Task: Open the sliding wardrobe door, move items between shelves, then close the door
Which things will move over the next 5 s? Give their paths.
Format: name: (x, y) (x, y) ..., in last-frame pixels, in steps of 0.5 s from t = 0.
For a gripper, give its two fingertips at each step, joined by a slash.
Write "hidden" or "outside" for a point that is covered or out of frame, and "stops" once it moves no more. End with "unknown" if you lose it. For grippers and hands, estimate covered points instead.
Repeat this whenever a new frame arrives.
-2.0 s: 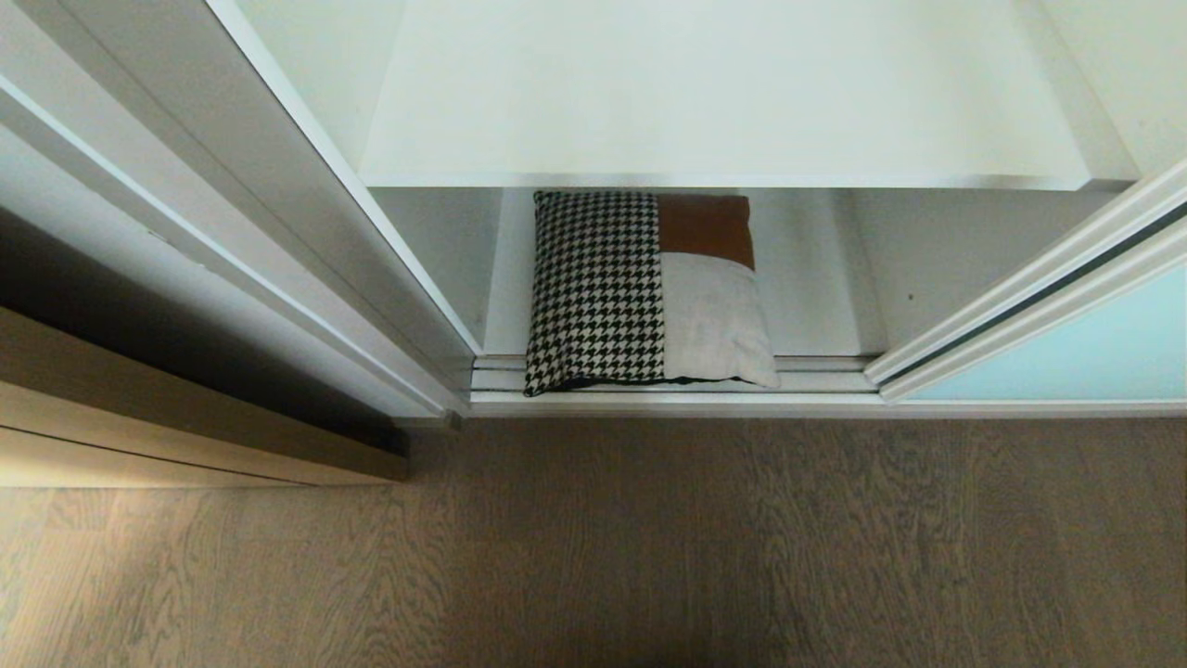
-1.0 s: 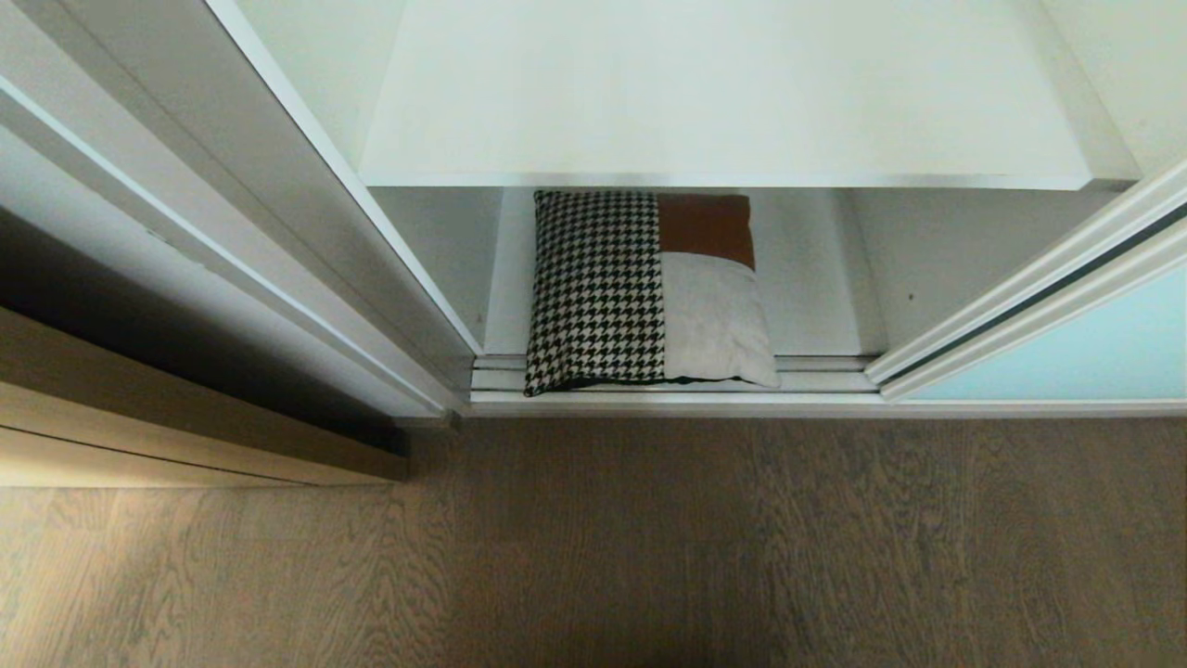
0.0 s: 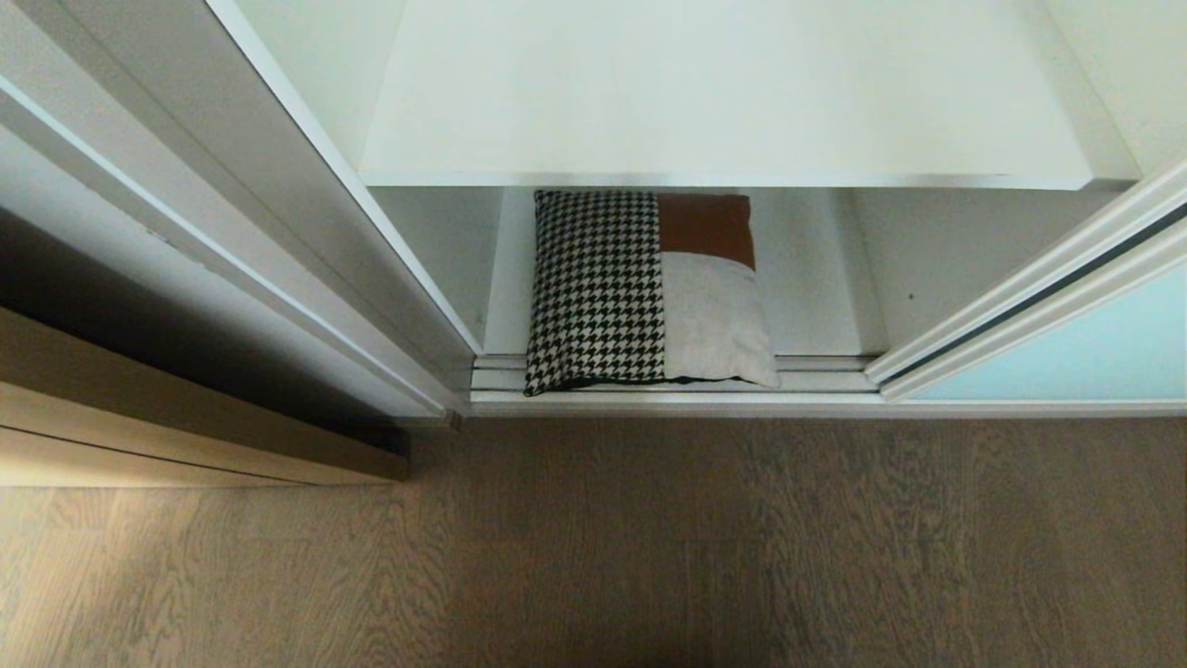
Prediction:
houndstooth patchwork cushion: (647, 291) (647, 291) (647, 291) (647, 291) (647, 291) (647, 291) (649, 288) (628, 276) (609, 268) (597, 265) (595, 265)
light blue sliding wardrobe door: (1090, 340) (1090, 340) (1090, 340) (1090, 339) (1087, 336) (1074, 319) (1044, 265) (1000, 231) (963, 212) (937, 206) (933, 204)
robot's right gripper: outside outside outside outside outside outside (1141, 154)/(1142, 155) (1094, 207)/(1094, 208) outside outside outside

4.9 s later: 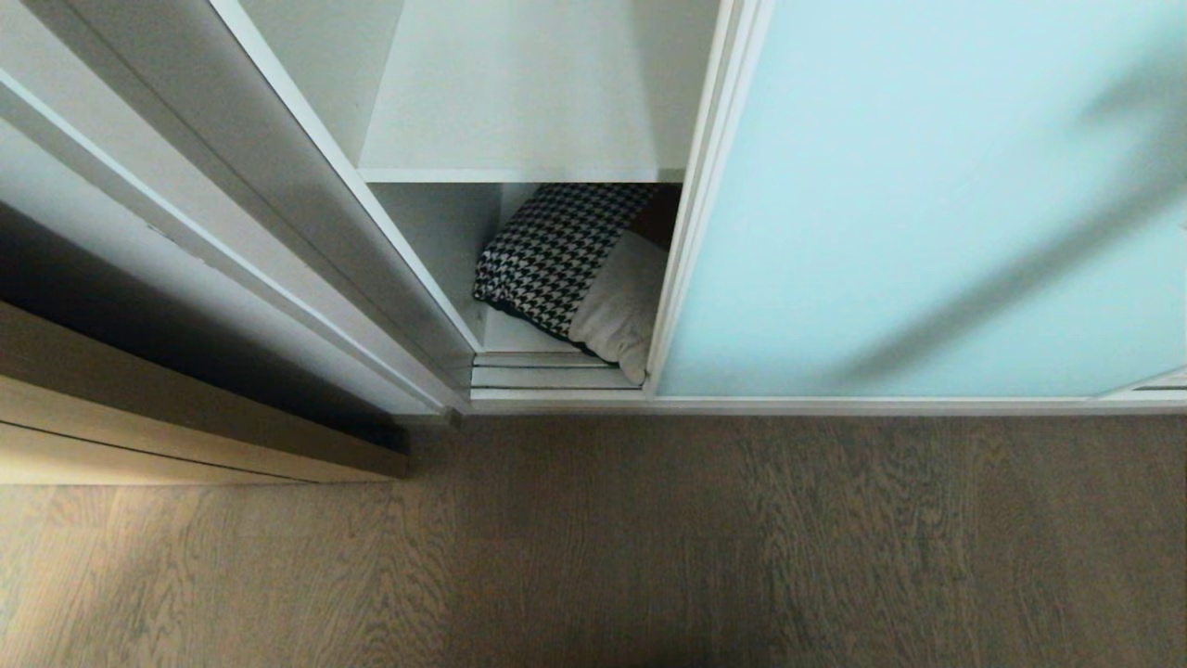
robot's right gripper: outside (1132, 360)/(1133, 360) outside (1160, 289)/(1161, 289) outside outside outside outside stops

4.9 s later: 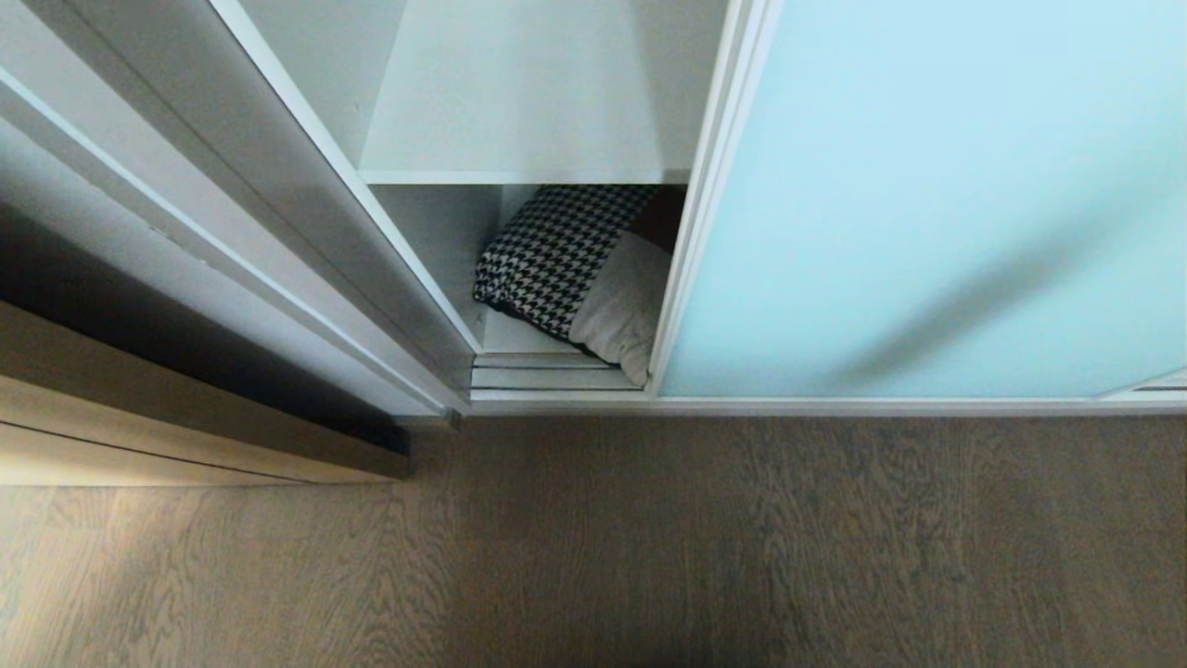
robot's left gripper: outside outside outside outside outside outside outside outside outside outside (377, 68)/(377, 68)

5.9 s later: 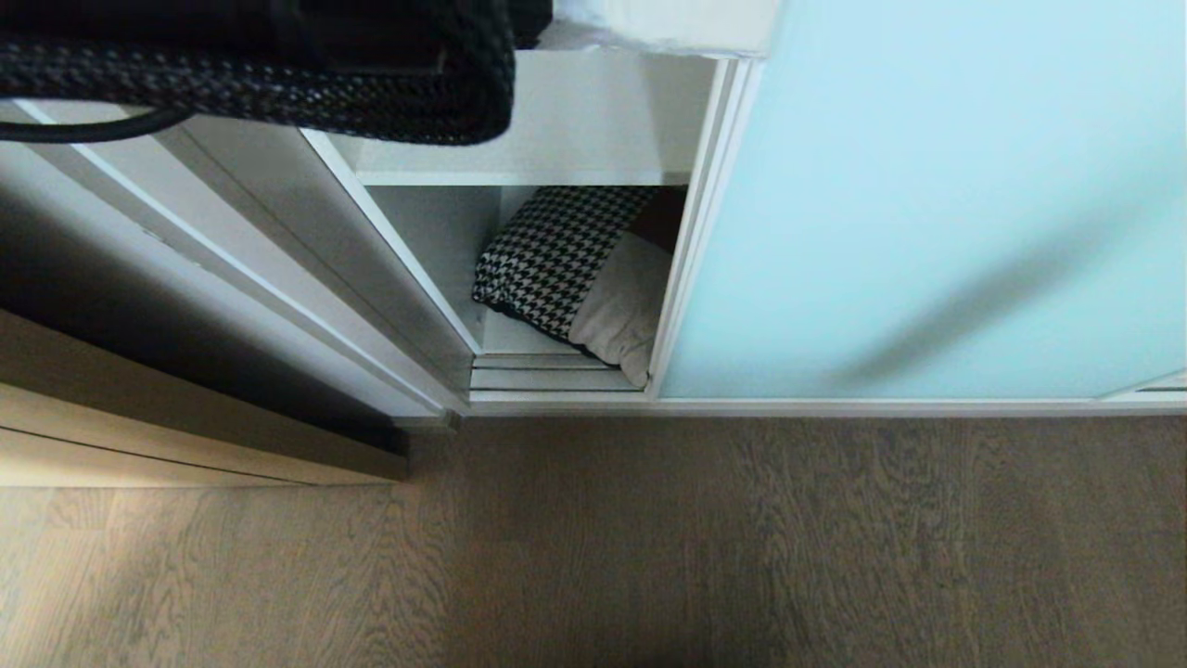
light blue sliding wardrobe door: (937, 206) (937, 206) (937, 206) (934, 206) (900, 199) (851, 191) (776, 182) (747, 178) (718, 175) (707, 174) (706, 174)
robot's left gripper: (765, 39)/(769, 37) (845, 51)/(849, 50) (830, 21)/(833, 20) (772, 9)/(776, 8) outside outside (307, 9)/(309, 7) outside outside outside outside

